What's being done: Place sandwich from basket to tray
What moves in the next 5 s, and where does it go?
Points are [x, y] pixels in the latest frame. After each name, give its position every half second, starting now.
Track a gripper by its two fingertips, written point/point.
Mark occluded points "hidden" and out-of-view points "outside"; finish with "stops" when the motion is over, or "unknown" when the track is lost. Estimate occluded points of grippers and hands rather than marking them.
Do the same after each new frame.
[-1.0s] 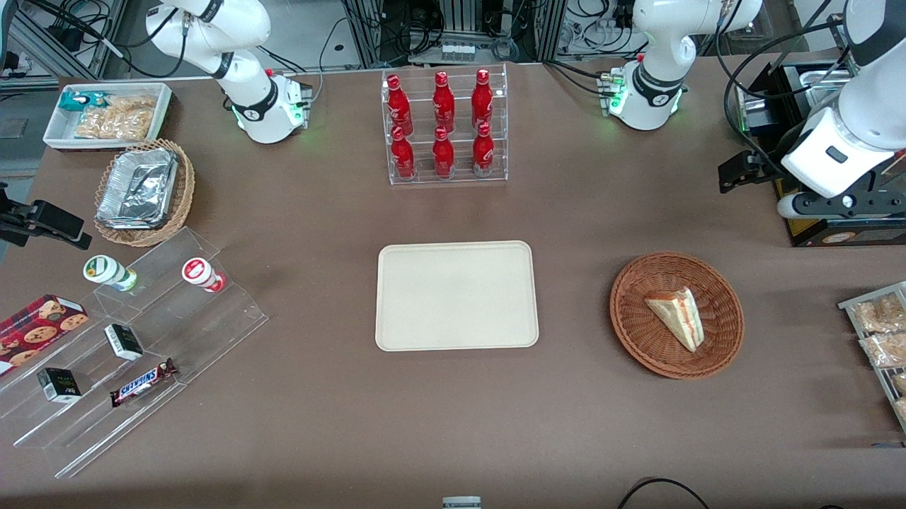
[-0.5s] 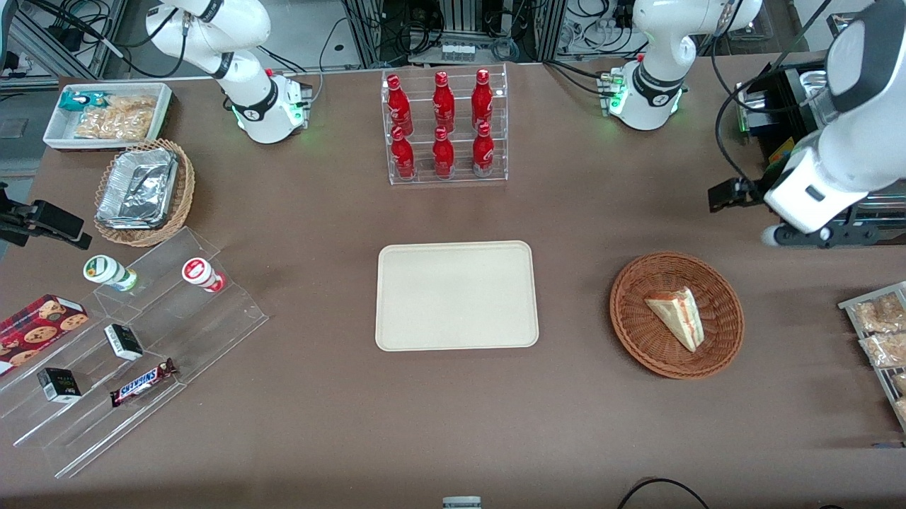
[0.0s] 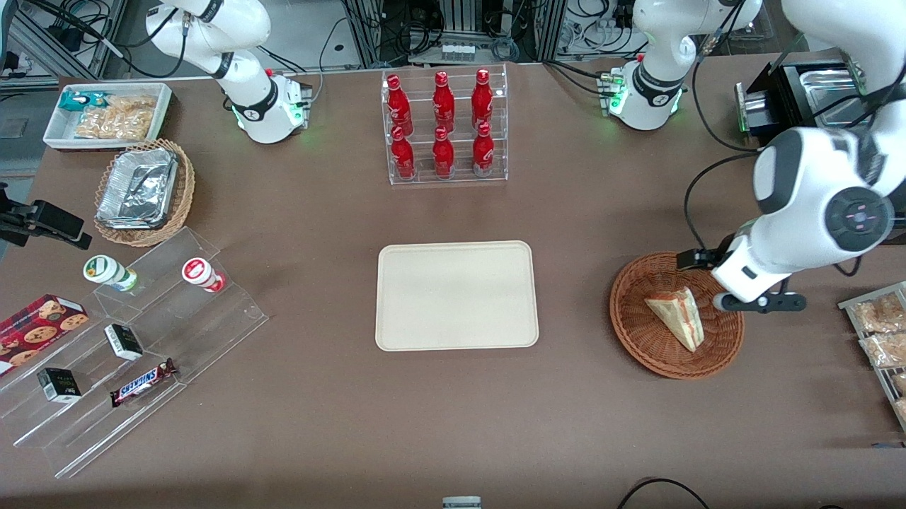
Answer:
triangular sandwich: [678, 315] [678, 315] [678, 315] [678, 315] [677, 315] [671, 313] [585, 309] [499, 295] [462, 290] stops
gripper: [684, 266]/[731, 265] [660, 283]/[700, 278] [662, 307]/[693, 286] [666, 317]/[693, 293] [669, 316]/[679, 304] [675, 304]/[681, 302] [589, 295]/[596, 294] [492, 280]/[498, 279] [455, 276]/[461, 275] [456, 281]/[463, 279] [442, 277]/[476, 269]

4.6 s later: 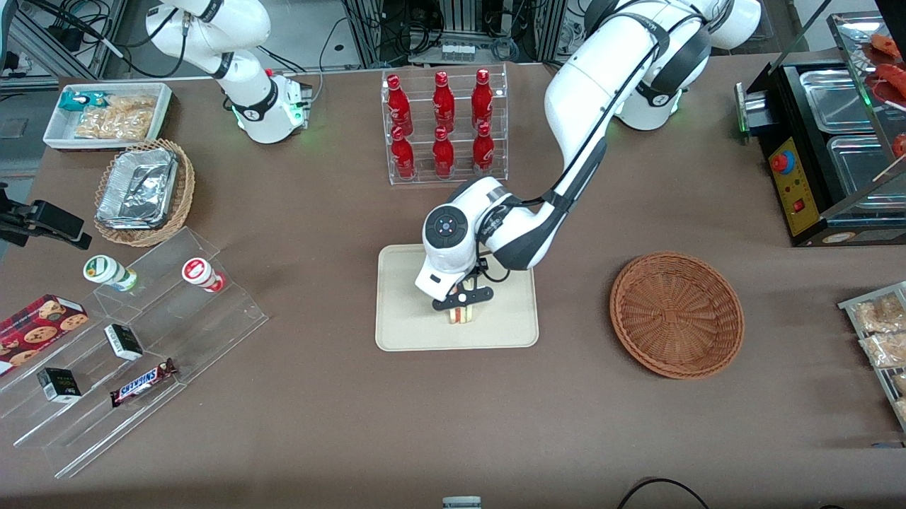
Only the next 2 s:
gripper: [453, 282]/[464, 279] [445, 274]/[485, 264] [520, 285]/[562, 264] [601, 269]/[648, 253] [695, 208]/[750, 207]

